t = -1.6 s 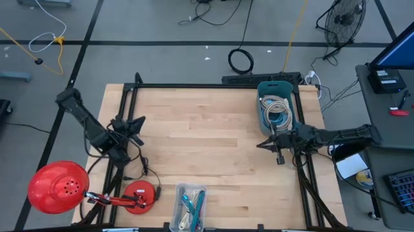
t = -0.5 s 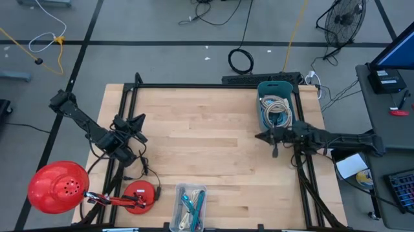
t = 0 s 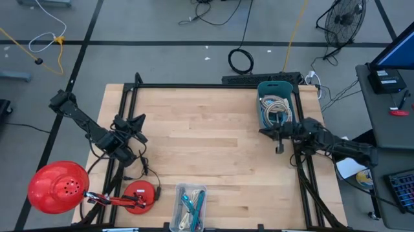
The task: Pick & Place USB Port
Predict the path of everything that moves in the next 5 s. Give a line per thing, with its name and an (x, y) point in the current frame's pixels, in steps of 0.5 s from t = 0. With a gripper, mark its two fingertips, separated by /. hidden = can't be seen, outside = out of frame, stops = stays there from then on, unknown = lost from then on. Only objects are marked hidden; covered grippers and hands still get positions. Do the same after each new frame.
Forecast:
robot's left gripper: (145, 115)/(146, 116) (146, 116)/(147, 116) (146, 116)/(147, 117) (146, 116)/(147, 117) (146, 116)/(146, 116) (146, 119)/(146, 119) (149, 128)/(149, 129) (153, 134)/(153, 135) (170, 140)/(170, 141) (181, 139)/(182, 140) (172, 129)/(172, 130)

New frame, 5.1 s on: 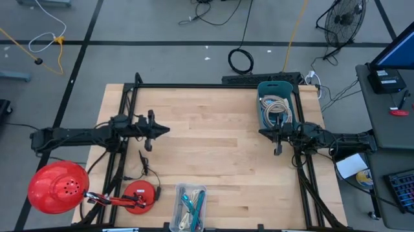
robot's left gripper: (170, 130)/(170, 131) (170, 132)/(170, 133) (168, 139)/(168, 140) (162, 136)/(162, 137) (163, 137)/(163, 138) (165, 135)/(165, 137) (165, 134)/(165, 135) (164, 134)/(164, 135) (164, 127)/(164, 128) (164, 132)/(164, 133) (162, 127)/(162, 128)

